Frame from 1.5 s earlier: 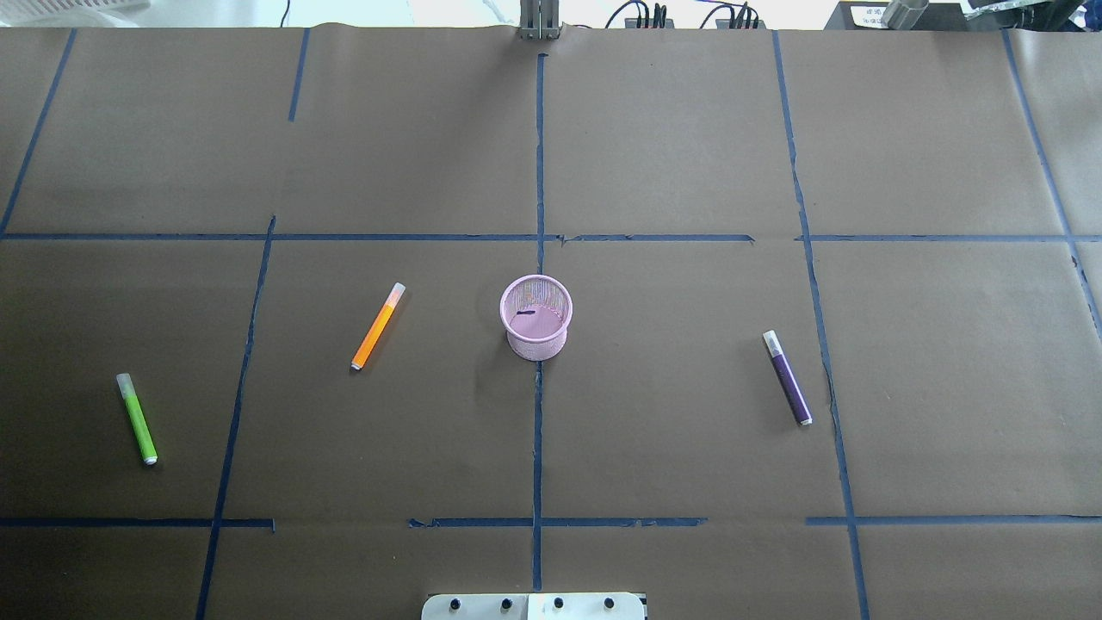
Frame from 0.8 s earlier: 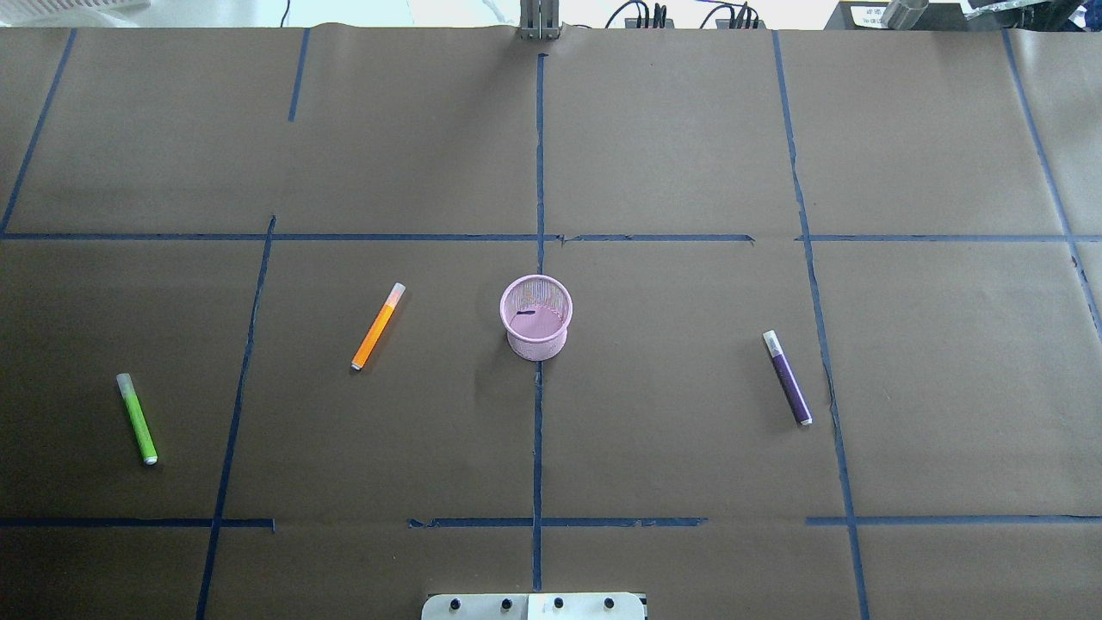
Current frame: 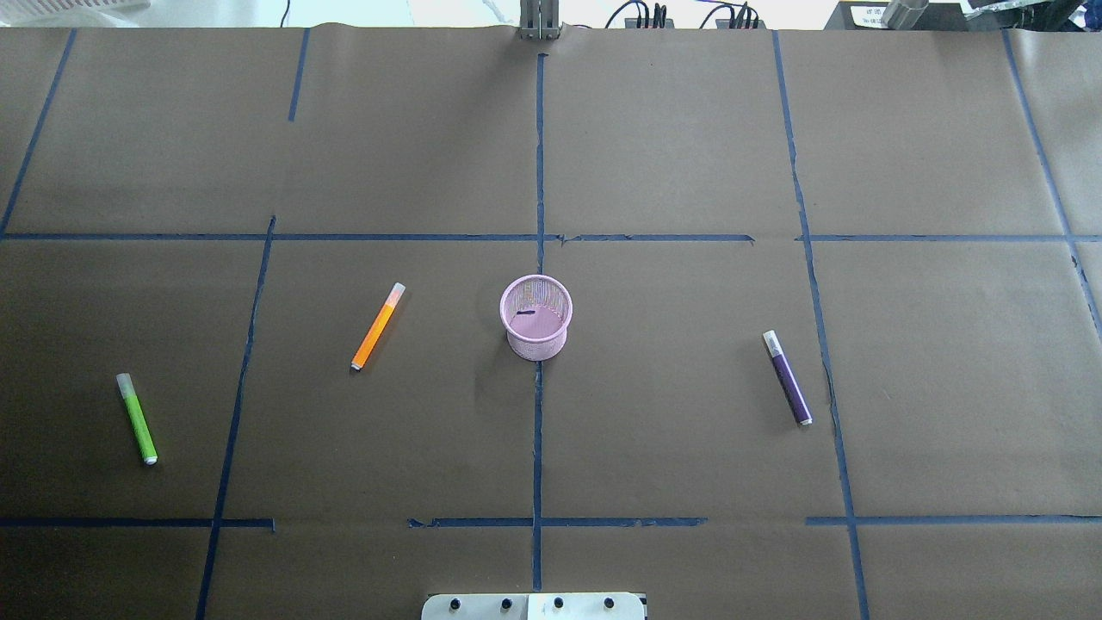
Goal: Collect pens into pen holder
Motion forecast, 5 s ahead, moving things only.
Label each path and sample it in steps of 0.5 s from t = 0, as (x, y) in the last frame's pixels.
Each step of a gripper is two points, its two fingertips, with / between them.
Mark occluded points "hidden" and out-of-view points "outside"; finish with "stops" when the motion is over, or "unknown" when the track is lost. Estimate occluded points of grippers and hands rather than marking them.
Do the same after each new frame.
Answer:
robot's left gripper: outside outside (40, 297)/(112, 295) (63, 339)/(137, 326) (75, 374)/(145, 358) (106, 398)/(173, 380) (110, 399)/(176, 382) (111, 399)/(167, 385) (112, 401)/(157, 390) (127, 410)/(149, 405) (144, 418)/(145, 417)

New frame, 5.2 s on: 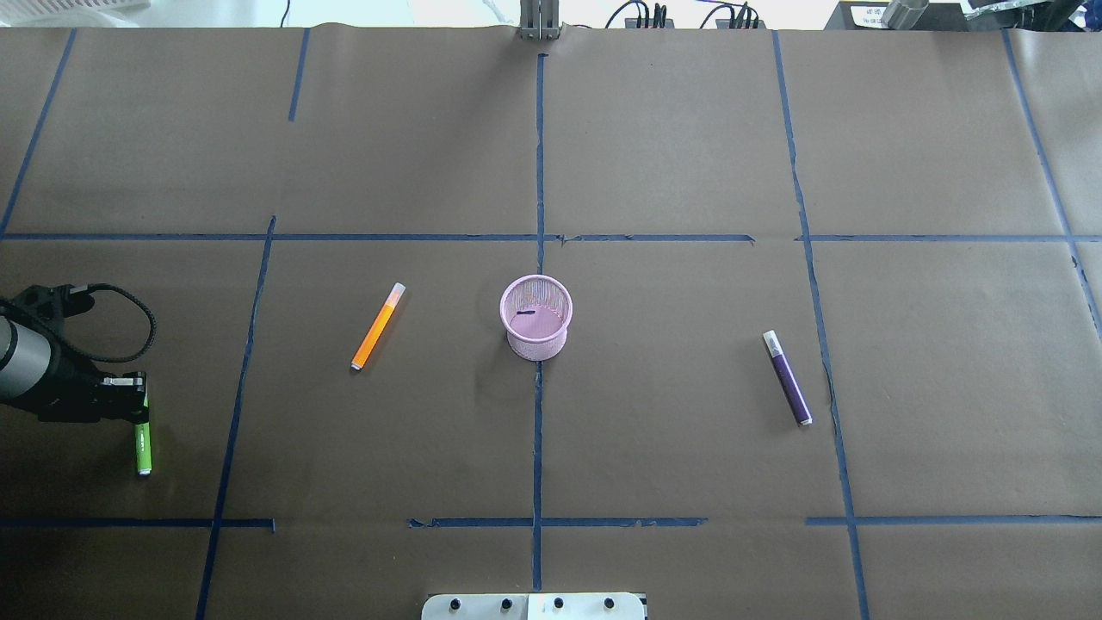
green highlighter pen: (143, 425) (144, 425) (144, 425) (148, 427) (154, 428) (160, 430) (180, 411) (294, 318) (415, 248) (511, 210) (531, 242)
robot's left gripper: (144, 417)/(145, 417) (136, 414)/(151, 410) (126, 413)/(161, 404) (134, 407)/(168, 399) (137, 405)/(162, 400) (147, 409)/(159, 407) (193, 376)/(203, 376) (317, 264)/(326, 268) (446, 226)/(455, 234) (516, 189)/(525, 198) (534, 221)/(543, 229)

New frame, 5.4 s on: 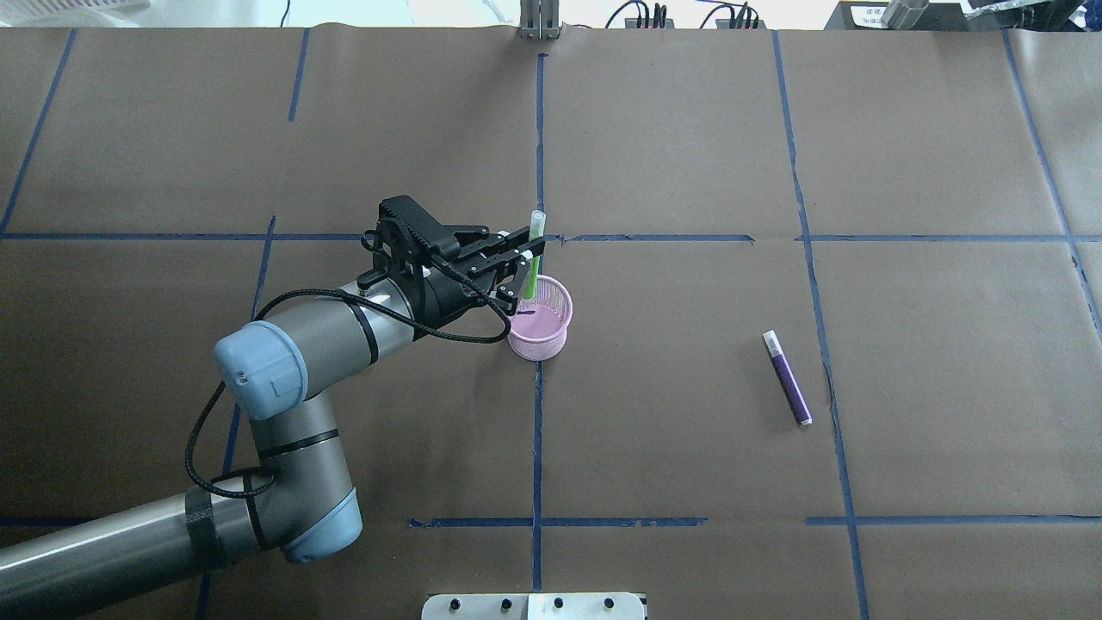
green highlighter pen: (534, 260) (544, 286) (540, 295) (536, 304) stops
robot's left gripper: (534, 236)/(543, 244) (544, 258)/(554, 266) (542, 249)/(577, 279) (493, 218)/(546, 260) (417, 147)/(479, 181) (353, 143)/(417, 170) (303, 181)/(363, 199) (267, 205)/(326, 226) stops

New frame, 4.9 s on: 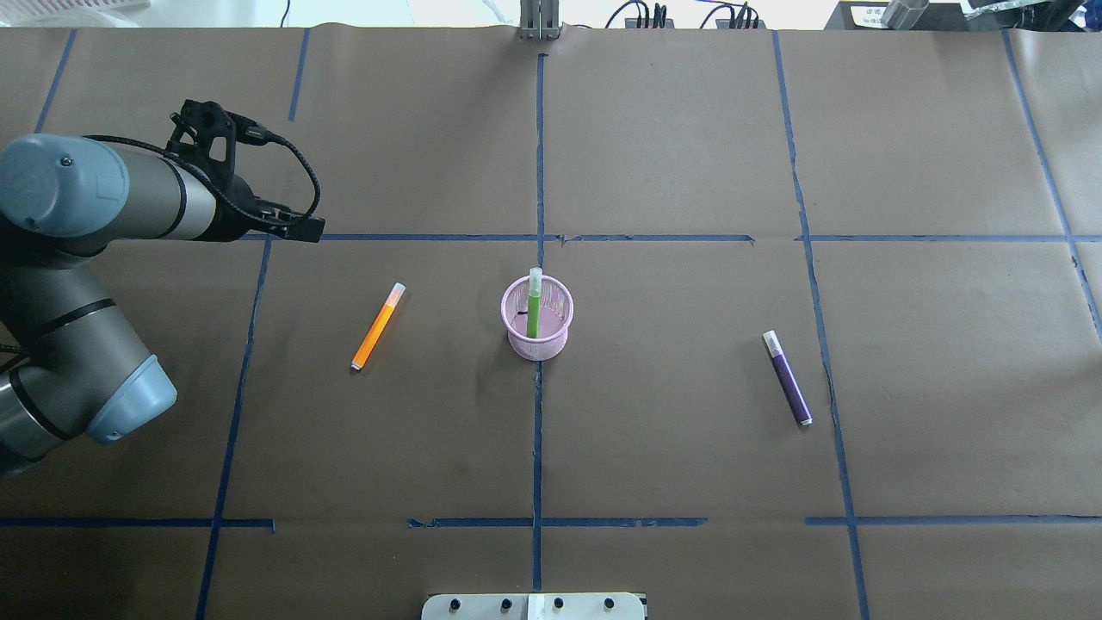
yellow highlighter pen: hidden hidden hidden hidden hidden (1100, 203) (1025, 129) (725, 122) (614, 172) (566, 229) (553, 256)
robot's left gripper: (262, 207)/(321, 228) (252, 212)/(310, 233) (248, 215)/(306, 235) (247, 215)/(306, 235) (249, 217)/(308, 237) (278, 231)/(337, 251) (320, 262)/(377, 283) (331, 271)/(386, 293) stops
robot's right gripper: outside outside outside outside outside outside (928, 89)/(936, 87) (722, 95)/(731, 94) (606, 156)/(616, 153) (561, 207)/(573, 204) (548, 238)/(560, 234)

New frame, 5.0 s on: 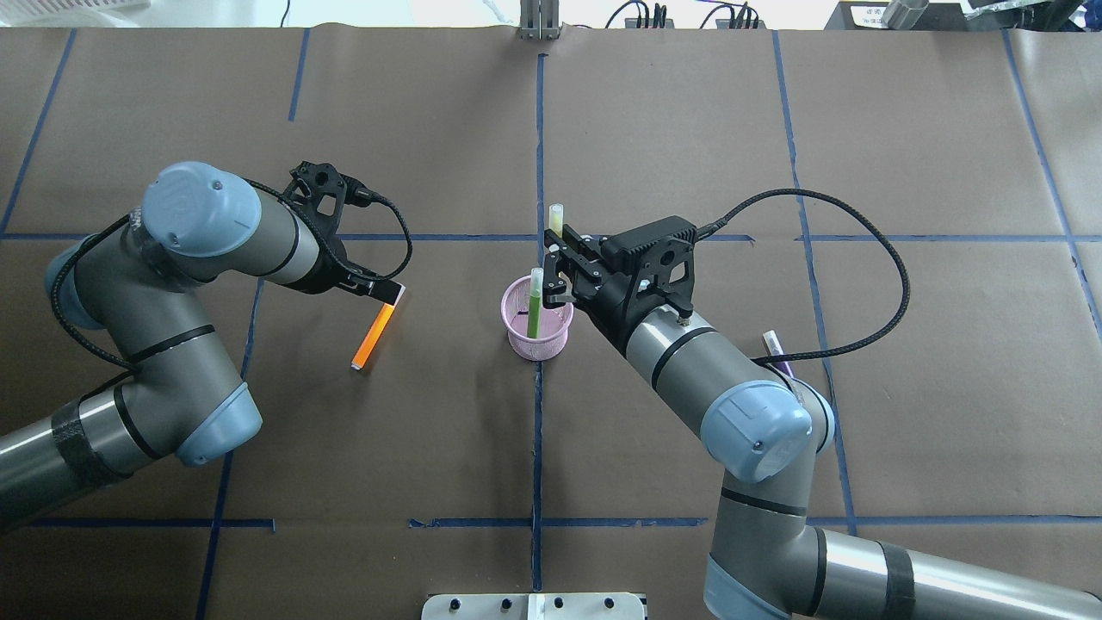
yellow highlighter pen: (553, 257) (549, 269) (544, 298) (542, 308) stops
orange highlighter pen: (379, 327) (379, 327) (379, 327) (379, 327) (379, 327) (379, 327) (379, 327) (379, 327) (379, 325) (380, 296) (409, 258)
robot's left gripper: (337, 273)/(392, 296) (337, 274)/(391, 296) (339, 275)/(392, 297) (351, 271)/(405, 293) (357, 275)/(411, 295) (364, 288)/(417, 305) (367, 293)/(415, 309) (375, 297)/(409, 308) (387, 301)/(397, 305) (387, 279)/(397, 282) (414, 195)/(423, 199)
robot's right gripper: (548, 239)/(560, 235) (542, 255)/(553, 251) (528, 264)/(569, 249) (514, 267)/(582, 240) (583, 263)/(655, 242) (651, 237)/(725, 225) (669, 227)/(743, 217) (671, 223)/(746, 215) (672, 221)/(747, 212) (700, 224)/(774, 220) (750, 246)/(824, 248)

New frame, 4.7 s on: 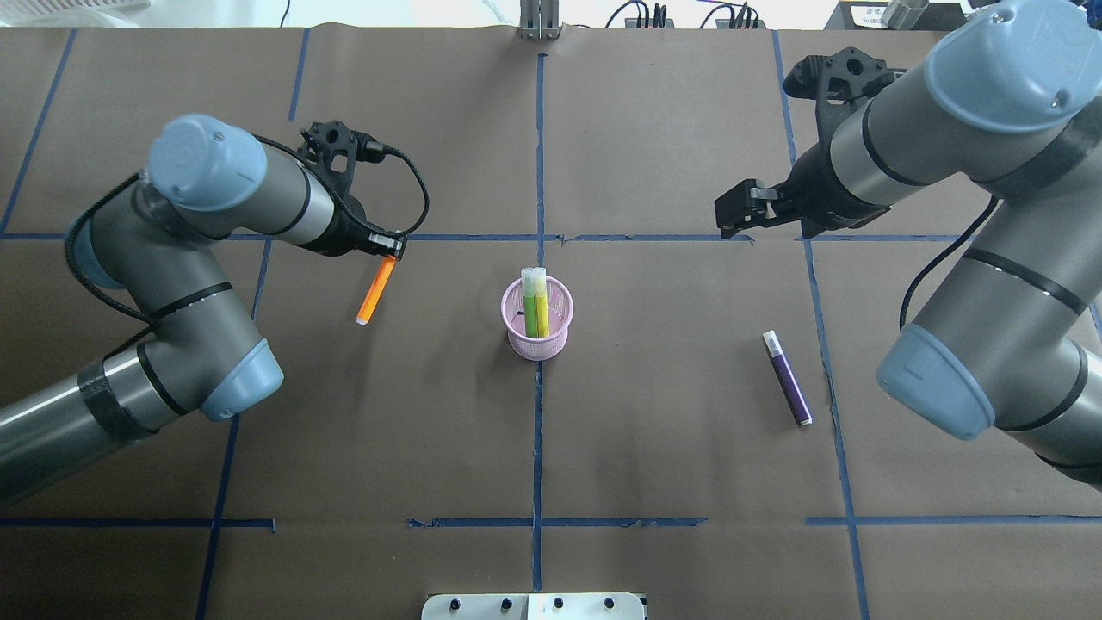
orange highlighter pen: (381, 279) (425, 246) (470, 213) (509, 229) (527, 256) (541, 279) (547, 294) (554, 310) stops
robot's left gripper: (392, 253)/(402, 255) (428, 167)/(437, 170) (475, 155)/(483, 157) (511, 193)/(519, 200) (543, 227)/(552, 234) (545, 250)/(554, 257) (530, 251)/(568, 281) (527, 221)/(578, 261) (463, 164)/(517, 203) (362, 142)/(413, 176) (335, 142)/(384, 175)
robot's right gripper: (723, 232)/(797, 231) (760, 253)/(834, 256) (769, 263)/(842, 266) (764, 267)/(837, 269) (756, 276)/(828, 277) (755, 277)/(827, 278) (755, 276)/(828, 277) (746, 304)/(816, 301) (751, 344)/(818, 331) (766, 360)/(825, 343) (731, 355)/(787, 337)

